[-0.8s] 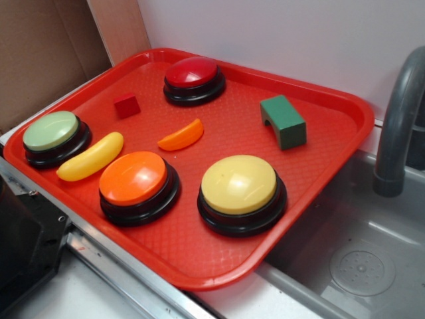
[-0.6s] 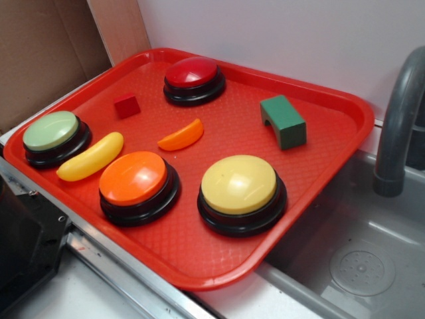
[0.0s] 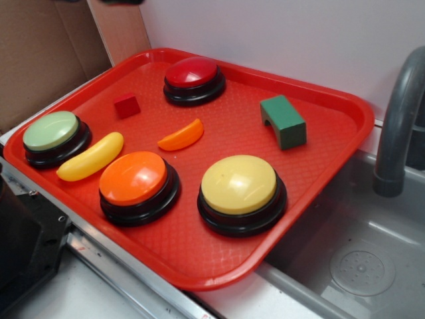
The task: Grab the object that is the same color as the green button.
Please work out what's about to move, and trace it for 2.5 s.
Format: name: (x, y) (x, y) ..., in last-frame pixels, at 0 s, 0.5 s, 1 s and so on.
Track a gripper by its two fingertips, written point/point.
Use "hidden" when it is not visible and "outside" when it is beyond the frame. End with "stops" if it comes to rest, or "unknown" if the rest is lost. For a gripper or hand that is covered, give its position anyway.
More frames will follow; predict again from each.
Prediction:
robot's right gripper: outside (207, 26)/(274, 27) (229, 63)/(294, 63) (247, 93)/(308, 91) (269, 120)/(326, 117) (269, 126)/(325, 123)

